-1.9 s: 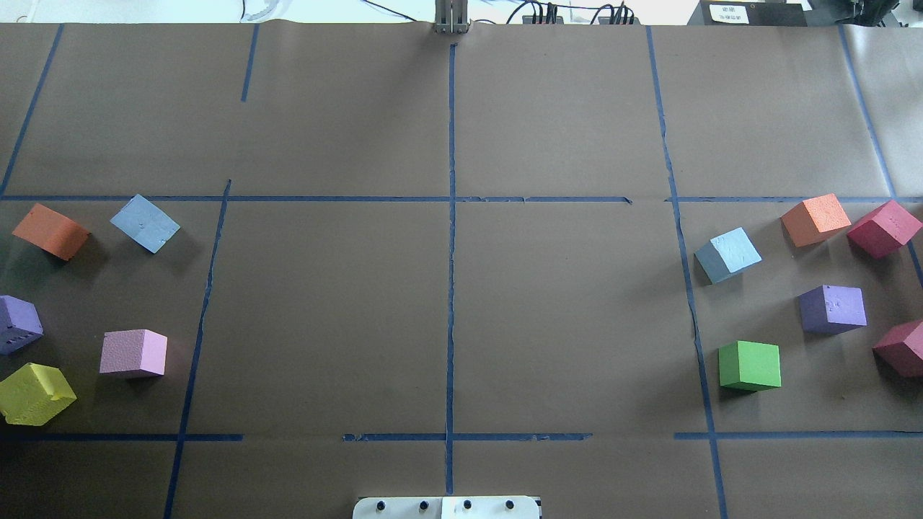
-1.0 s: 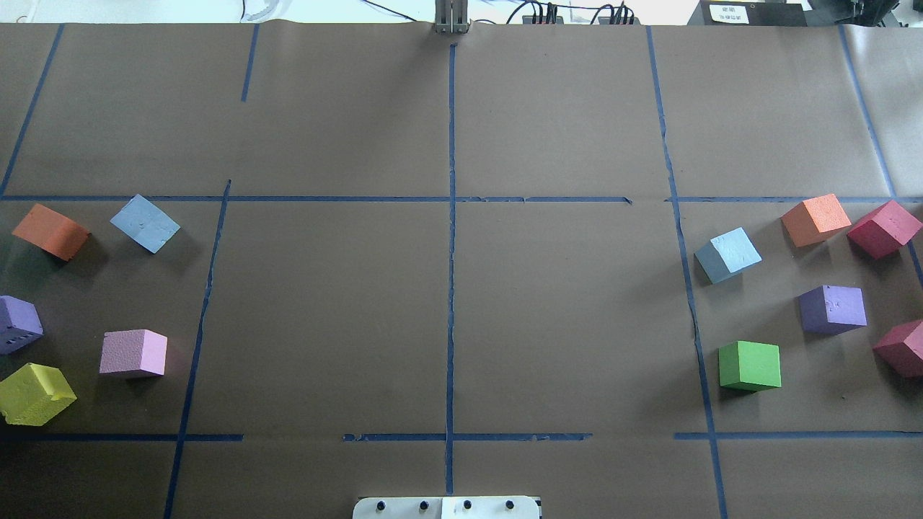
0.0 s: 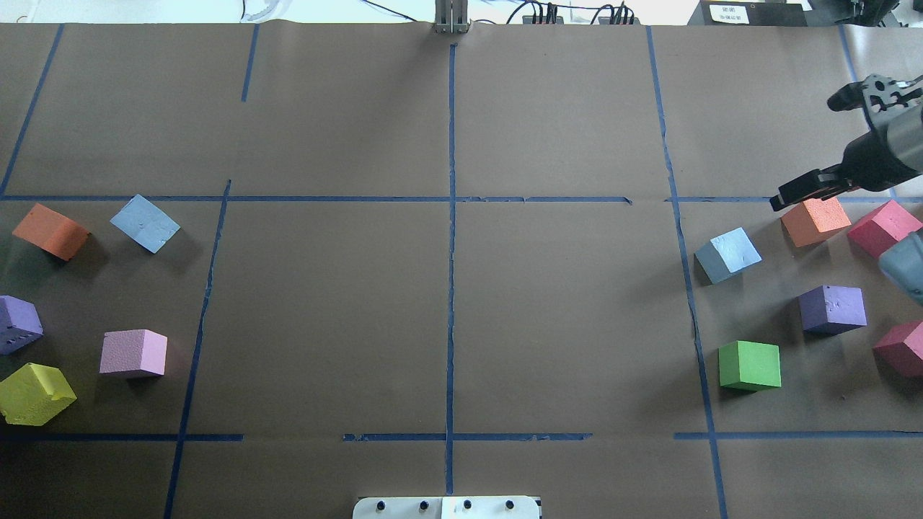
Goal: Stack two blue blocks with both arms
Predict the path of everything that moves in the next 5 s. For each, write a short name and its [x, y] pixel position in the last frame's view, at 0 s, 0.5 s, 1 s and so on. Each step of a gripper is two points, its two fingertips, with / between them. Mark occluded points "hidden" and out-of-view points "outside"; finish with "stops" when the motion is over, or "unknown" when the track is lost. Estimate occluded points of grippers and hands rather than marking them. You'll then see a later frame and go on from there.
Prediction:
light blue block: [728, 255] [728, 255] [728, 255] [730, 255] [685, 248] [569, 236] [483, 229] [450, 232] [450, 240] [450, 248] [450, 254]
robot's right gripper: [796, 202]/[842, 192] [723, 218]/[767, 204] [711, 245]/[754, 229] [712, 263]/[753, 245] [716, 265]/[744, 254] [603, 238]/[635, 232] [465, 230]/[498, 232] [436, 231]/[468, 234] [435, 245]/[467, 247] [437, 256]/[469, 258] [432, 256]/[471, 258]

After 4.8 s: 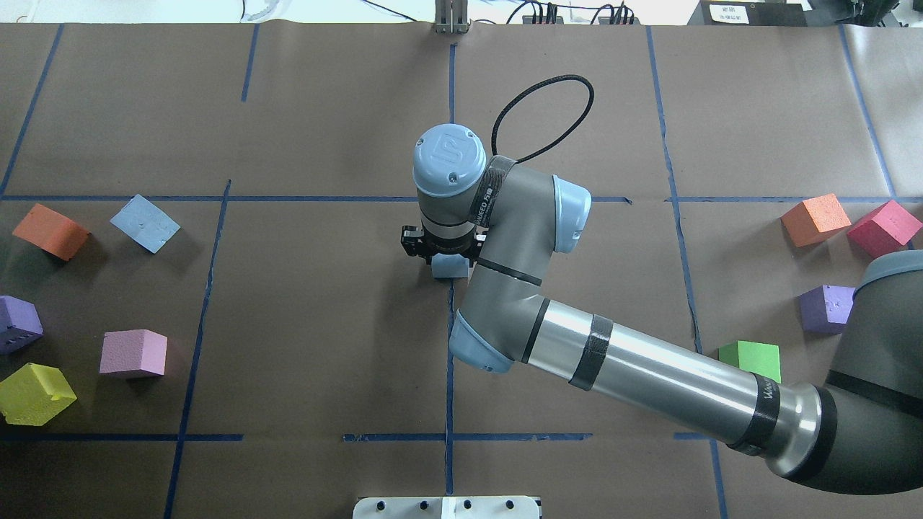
light blue block: [144, 223] [144, 223] [144, 223] [144, 223] [144, 223] [144, 223] [144, 223] [145, 223] [153, 221] [184, 216] [308, 212]
robot's left gripper: outside outside outside [30, 197]/[73, 218] [80, 197]/[119, 223] [100, 206]/[136, 233] [114, 214]/[149, 240] [123, 218]/[158, 244] [134, 228]/[162, 249] [171, 208]/[194, 219] [294, 222]/[324, 226]
robot's right gripper: [437, 258]/[470, 260] [428, 233]/[483, 238] [518, 193]/[579, 203] [614, 167]/[675, 175] [640, 170]/[700, 175] [641, 172]/[700, 176] [641, 173]/[700, 178] [640, 172]/[698, 177] [640, 172]/[698, 176] [641, 170]/[699, 174] [660, 164]/[718, 170]

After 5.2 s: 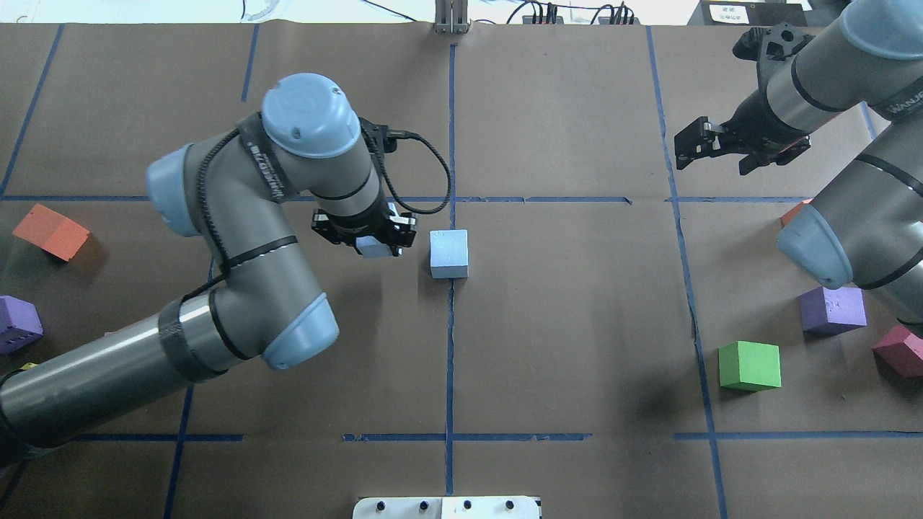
light blue block: [375, 235] [431, 239] [444, 242] stops
robot's left gripper: [355, 244]/[386, 246] [416, 253]/[446, 255] [428, 262]/[458, 264] [434, 262]/[464, 264] [433, 261]/[463, 265] [433, 263]/[463, 267] [434, 264]/[464, 268] [437, 262]/[467, 266] [431, 257]/[477, 264] [406, 224]/[470, 231] [331, 188]/[398, 194]
robot's right gripper: [676, 163]/[734, 168] [687, 164]/[745, 168] [688, 166]/[746, 169] [690, 167]/[748, 171] [691, 169]/[749, 172] [690, 169]/[748, 173] stops

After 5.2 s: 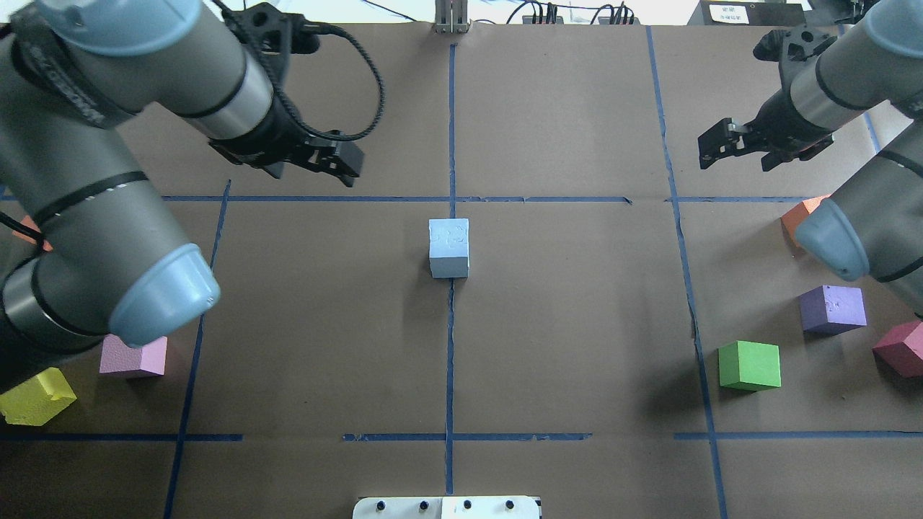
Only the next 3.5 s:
robot's left gripper: [264, 168]/[328, 178] [85, 150]/[141, 173] outside outside outside outside outside outside
robot's right gripper: [707, 161]/[764, 163] [802, 121]/[859, 122] [901, 138]/outside outside outside outside outside outside

